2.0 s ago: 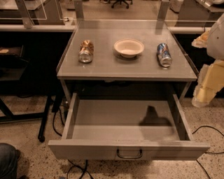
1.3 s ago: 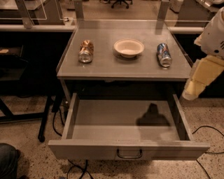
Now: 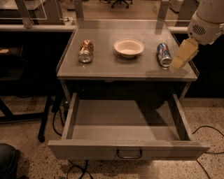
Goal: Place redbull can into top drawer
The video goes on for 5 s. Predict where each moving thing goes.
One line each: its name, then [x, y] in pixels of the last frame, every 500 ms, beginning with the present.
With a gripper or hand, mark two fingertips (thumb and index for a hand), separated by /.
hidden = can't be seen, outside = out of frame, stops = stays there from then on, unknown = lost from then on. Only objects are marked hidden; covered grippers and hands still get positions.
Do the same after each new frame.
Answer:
robot gripper: [172, 70]/[209, 42] [170, 63]/[211, 43] [169, 60]/[211, 42] [164, 59]/[206, 42] [153, 61]/[192, 43] [142, 60]/[181, 42] [143, 60]/[181, 44] [146, 59]/[183, 46] [147, 58]/[183, 47] [155, 59]/[171, 51] [156, 57]/[169, 51]
human hand: outside outside outside outside outside outside [4, 126]/[0, 130] [9, 128]/[0, 133] outside outside outside

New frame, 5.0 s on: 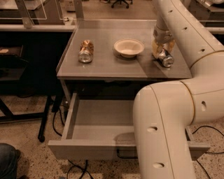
blue and silver Red Bull can: [164, 56] [164, 52] [166, 49] [168, 49] [171, 49] [176, 57] [175, 62] [173, 69] [171, 75] [166, 81] [155, 94]
robot gripper: [156, 57]/[169, 51] [157, 53]/[169, 48] [159, 50]/[170, 45] [161, 51]/[172, 45] [165, 52]/[175, 46] [170, 59]/[181, 53] [169, 65]/[180, 58] [167, 72]/[177, 65] [165, 78]/[175, 71] [160, 84]/[171, 77] [149, 96]/[160, 90]

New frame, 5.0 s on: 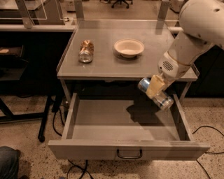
blue and silver Red Bull can: [155, 94] [150, 101] [146, 107] [140, 113] [138, 115] [138, 119] [138, 123] [136, 124] [135, 125] stops
robot gripper: [149, 96]/[160, 90] [144, 103]/[155, 96] [140, 108]/[151, 102] [134, 114]/[145, 109] [132, 116]/[143, 111] [132, 119]/[144, 116] [132, 122]/[144, 121] [131, 123]/[144, 122] [130, 123]/[143, 123] stops

